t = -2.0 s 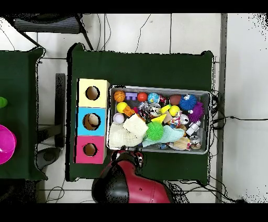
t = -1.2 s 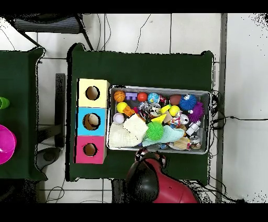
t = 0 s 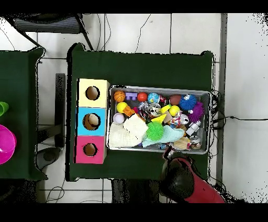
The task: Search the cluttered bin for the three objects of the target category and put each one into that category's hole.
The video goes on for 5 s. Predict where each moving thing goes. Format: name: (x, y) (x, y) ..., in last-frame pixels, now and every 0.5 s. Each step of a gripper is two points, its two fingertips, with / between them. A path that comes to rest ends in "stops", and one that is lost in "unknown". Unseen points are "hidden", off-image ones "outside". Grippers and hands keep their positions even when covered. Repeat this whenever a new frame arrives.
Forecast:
light blue cloth: (164, 136) (164, 136) (164, 136) (164, 136) (163, 136) (161, 137) (159, 138) (157, 138) (161, 138) (170, 137) (184, 135)
green spiky ball: (155, 131) (155, 131) (155, 131) (155, 131) (155, 131) (155, 131) (155, 131) (154, 130) (153, 127) (153, 125) (156, 131)
green plastic cup: (2, 108) (0, 101) (0, 98) hidden hidden hidden hidden hidden hidden hidden hidden
gripper: (174, 148)/(182, 152) (172, 144)/(180, 149) (171, 139)/(178, 143) (174, 129)/(181, 133) (175, 128)/(182, 132) (170, 132)/(177, 136) (168, 136)/(171, 138) (166, 136)/(166, 136) (171, 135)/(171, 135) (181, 133)/(181, 133) (200, 130)/(200, 130)

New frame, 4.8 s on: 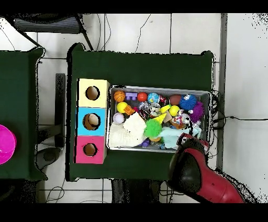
light blue cloth: (181, 136) (189, 132) (193, 130) (183, 129) (174, 129) (175, 130) (178, 130) (185, 129) (193, 127) (193, 127) (191, 124)
green spiky ball: (153, 129) (160, 134) (165, 137) stops
gripper: (195, 132)/(195, 132) (208, 126)/(208, 126) (208, 123)/(208, 123) (193, 126)/(193, 126) (186, 131)/(186, 131) (187, 130)/(187, 130) (188, 132)/(188, 132) (198, 129)/(198, 129) (210, 127)/(210, 127) (207, 125)/(207, 125) (199, 118)/(199, 118)

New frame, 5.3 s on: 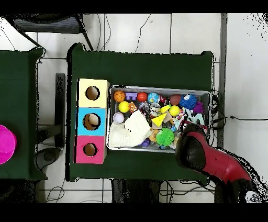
gripper: (190, 117)/(197, 119) (189, 113)/(198, 115) (190, 108)/(200, 110) (169, 113)/(179, 115) (141, 122)/(150, 124) (123, 127)/(131, 128) (123, 132)/(131, 133) (128, 137)/(136, 140) (131, 137)/(138, 139) (132, 134)/(139, 136) (135, 134)/(138, 135)

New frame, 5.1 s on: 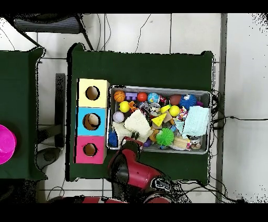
cream cloth: (132, 129) (133, 128) (138, 127) (161, 122) (176, 114) (178, 109) (174, 111) stops
gripper: (137, 134)/(137, 134) (138, 137)/(138, 137) (145, 137)/(145, 137) (171, 131)/(171, 131) (189, 119)/(189, 119) (184, 113)/(184, 114) (173, 111)/(181, 114) (168, 110)/(177, 113) (155, 110)/(164, 112) (145, 107)/(154, 109) (146, 110)/(154, 112)

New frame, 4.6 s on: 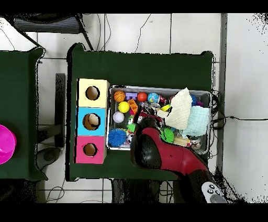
long orange building block: (136, 110) (136, 110) (136, 110) (136, 110) (136, 110) (136, 110) (136, 111) (138, 114) (138, 114) (137, 116) (137, 116)
gripper: (145, 107)/(153, 109) (146, 111)/(155, 113) (148, 114)/(157, 116) (148, 117)/(156, 119) (146, 117)/(154, 119) (146, 118)/(154, 120) (143, 122)/(150, 124) (143, 124)/(150, 127) (144, 125)/(152, 127) stops

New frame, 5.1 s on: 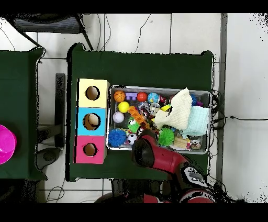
gripper: (146, 125)/(154, 127) (151, 123)/(158, 126) (153, 121)/(160, 125) (152, 119)/(159, 122) (150, 115)/(157, 118) (149, 111)/(157, 114) (144, 117)/(152, 119) (143, 128)/(150, 130) (146, 133)/(154, 136) (145, 137)/(152, 139) (144, 137)/(151, 140)

